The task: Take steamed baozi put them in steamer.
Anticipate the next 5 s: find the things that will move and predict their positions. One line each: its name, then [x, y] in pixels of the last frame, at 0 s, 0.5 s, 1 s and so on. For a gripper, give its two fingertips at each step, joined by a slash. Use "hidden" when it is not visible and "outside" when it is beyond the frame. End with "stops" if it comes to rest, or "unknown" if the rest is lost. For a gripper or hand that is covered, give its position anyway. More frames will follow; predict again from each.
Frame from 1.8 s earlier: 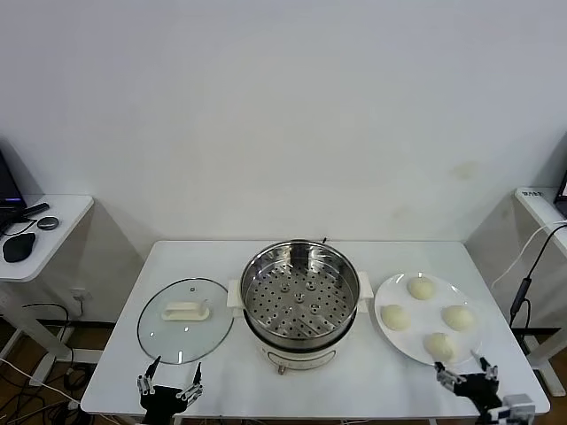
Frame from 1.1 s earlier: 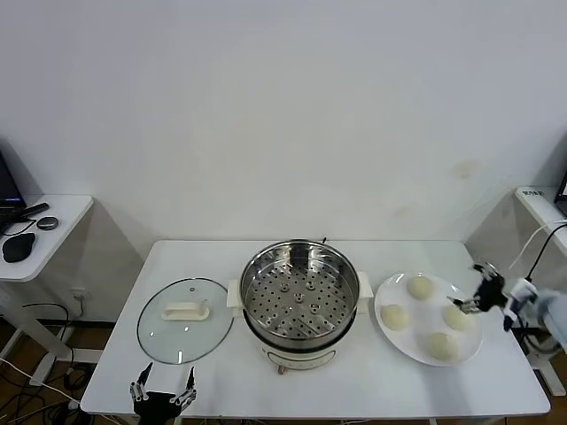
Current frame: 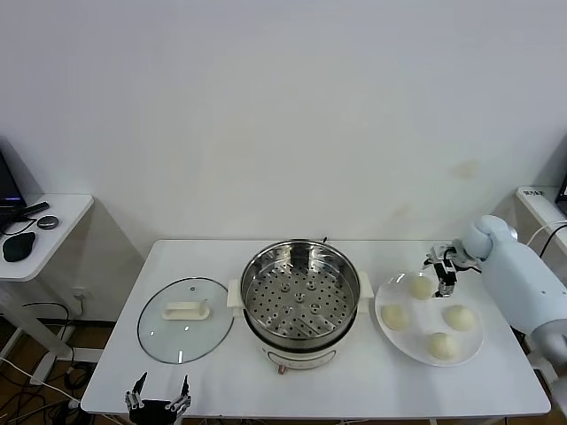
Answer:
white steamed baozi: [422, 288] [422, 288] [422, 288] [421, 287] [416, 260] [366, 256] [315, 251] [294, 257] [295, 265] stops
robot's left gripper: [147, 372]/[186, 375] [148, 374]/[187, 376] [148, 373]/[187, 376] [150, 373]/[188, 375] [147, 365]/[187, 367] [137, 361]/[178, 361] [136, 363]/[179, 362] [137, 360]/[179, 358] [136, 359]/[178, 358] [137, 360]/[179, 359] [141, 357]/[182, 357]
robot's right gripper: [423, 270]/[431, 297] [418, 273]/[426, 300] [420, 277]/[427, 302] [422, 279]/[427, 297] [406, 244]/[412, 262] [323, 204]/[339, 220] [286, 238]/[308, 245] [283, 260]/[306, 263] [285, 265]/[306, 267] [279, 261]/[310, 268] [300, 219]/[327, 243]

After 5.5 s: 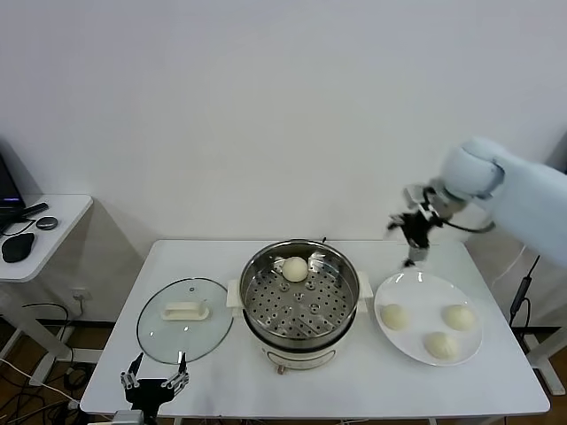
white steamed baozi: [395, 317] [395, 317] [395, 317] [395, 317] [394, 315] [397, 302] [386, 263] [309, 251] [283, 274] [264, 292] [263, 296]
robot's left gripper: [143, 353]/[183, 353] [140, 357]/[181, 356] [140, 361]/[181, 360] [141, 363]/[181, 362] [143, 363]/[182, 361] [145, 362]/[185, 361] [151, 353]/[190, 353] [152, 347]/[192, 347] [154, 343]/[194, 343] stops
robot's right gripper: [394, 246]/[405, 278] [409, 291]/[418, 322] [400, 302]/[407, 332] [392, 302]/[397, 331] [392, 306]/[397, 331] [398, 301]/[401, 318] [378, 253]/[381, 271] [304, 250]/[308, 268] [269, 275]/[273, 292] [263, 285]/[268, 307] [275, 265]/[282, 295]

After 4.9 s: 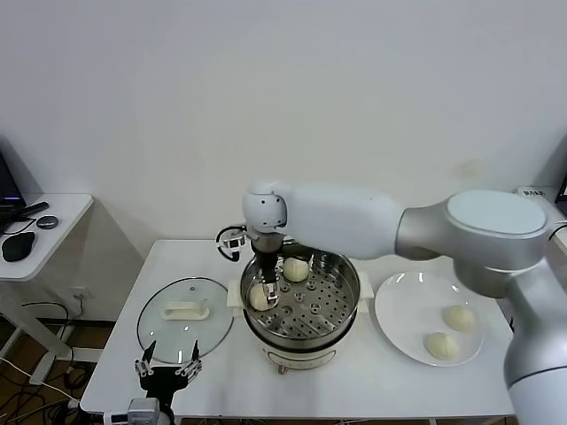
white steamed baozi: [441, 346] [441, 346] [441, 346] [441, 346] [442, 346] [443, 346] [443, 345] [420, 318] [378, 268] [337, 255] [301, 276]
robot's left gripper: [156, 341]/[196, 341] [153, 342]/[193, 342] [149, 351]/[190, 350] [147, 360]/[188, 359] [150, 360]/[190, 360] [151, 361]/[192, 361] [153, 360]/[193, 360] [156, 351]/[197, 351] [152, 343]/[193, 343] [146, 339]/[188, 338] [147, 340]/[189, 339]
robot's right gripper: [266, 275]/[272, 304] [351, 238]/[360, 269] [427, 282]/[442, 313] [439, 314]/[455, 346] [437, 327]/[452, 358] [436, 330]/[449, 359] [439, 335]/[448, 356] [436, 314]/[442, 330] [388, 249]/[395, 264] [318, 243]/[331, 261] [295, 273]/[306, 280]

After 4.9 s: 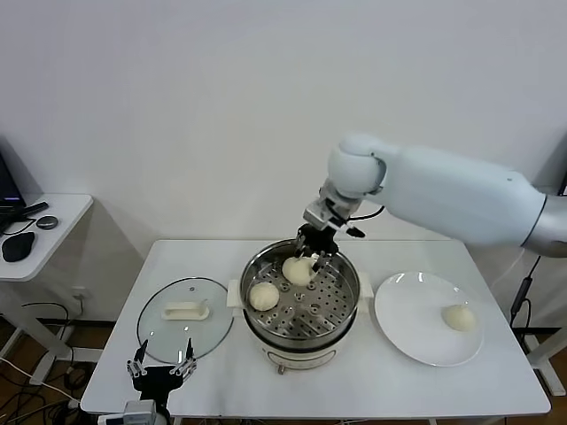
white steamed baozi: [302, 272] [296, 300] [297, 309] [298, 319] stops
robot's left gripper: [147, 340]/[189, 338] [148, 341]/[189, 340] [147, 341]/[188, 339] [147, 340]/[189, 338] [148, 339]/[189, 338] [150, 343]/[191, 342] [148, 352]/[188, 351] [148, 357]/[188, 356] stops
robot's right gripper: [295, 268]/[308, 278] [294, 300]/[300, 302] [292, 319]/[303, 321] [280, 318]/[311, 322] [298, 280]/[333, 299] [399, 252]/[413, 285] [449, 276]/[456, 307] [451, 298]/[460, 326] [455, 304]/[465, 332] [452, 305]/[461, 332] [454, 309]/[459, 325]

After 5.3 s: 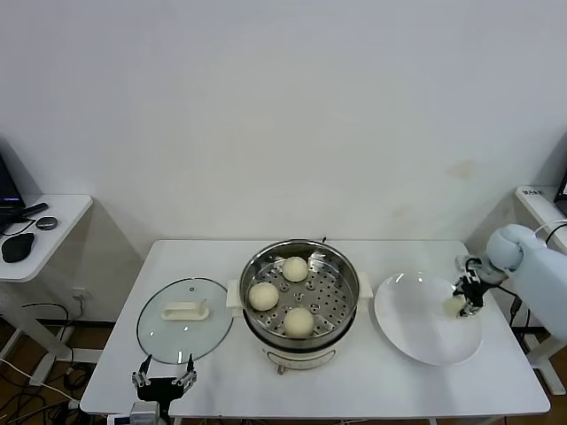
white steamed baozi: [455, 306] [413, 294] [370, 282] [327, 270] [328, 277] [329, 283] stops
robot's left gripper: [151, 355]/[190, 354] [153, 345]/[192, 345] [152, 340]/[192, 339] [151, 338]/[191, 336] [151, 337]/[191, 336] [153, 336]/[192, 334] [142, 333]/[183, 330] [141, 324]/[184, 322] [141, 303]/[182, 313] [175, 297]/[187, 320] [175, 291]/[181, 313]
robot's right gripper: [451, 299]/[455, 315] [386, 241]/[391, 257] [330, 243]/[336, 260] [324, 266]/[330, 283] [323, 275]/[328, 292] [326, 268]/[334, 297] [324, 224]/[325, 257] [357, 174]/[336, 201] [420, 232]/[390, 233] [465, 292]/[432, 285] [473, 314]/[440, 305]

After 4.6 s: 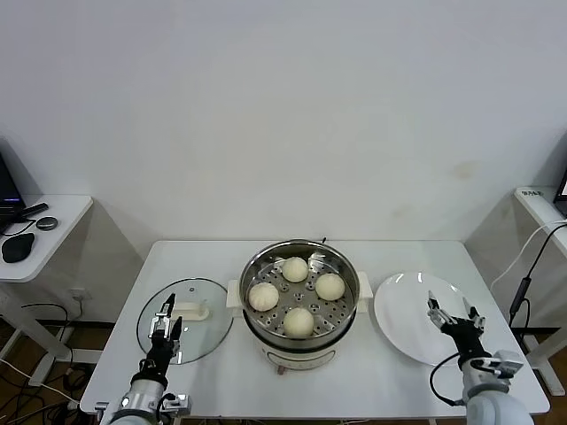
glass lid with white handle: [185, 320] [185, 320] [185, 320] [185, 320] [185, 320] [185, 318] [185, 316] [182, 316] [171, 314] [151, 305] [150, 297]
robot's left gripper: [175, 295]/[183, 318] [174, 291]/[180, 313] [173, 292]/[181, 314] [171, 289]/[178, 310] [170, 283]/[176, 303] [172, 278]/[177, 297] [176, 281]/[179, 292] [174, 288]/[175, 290] [157, 285]/[159, 288] [123, 274]/[124, 277] [141, 253]/[143, 257]
robot's right gripper: [468, 298]/[436, 290] [474, 317]/[440, 308] [479, 325]/[445, 315] [476, 334]/[442, 323] [475, 337]/[441, 326] [475, 339]/[441, 328] [474, 339]/[440, 328] [473, 338]/[440, 327] [475, 329]/[442, 318] [471, 323]/[438, 313] [472, 326]/[440, 314]

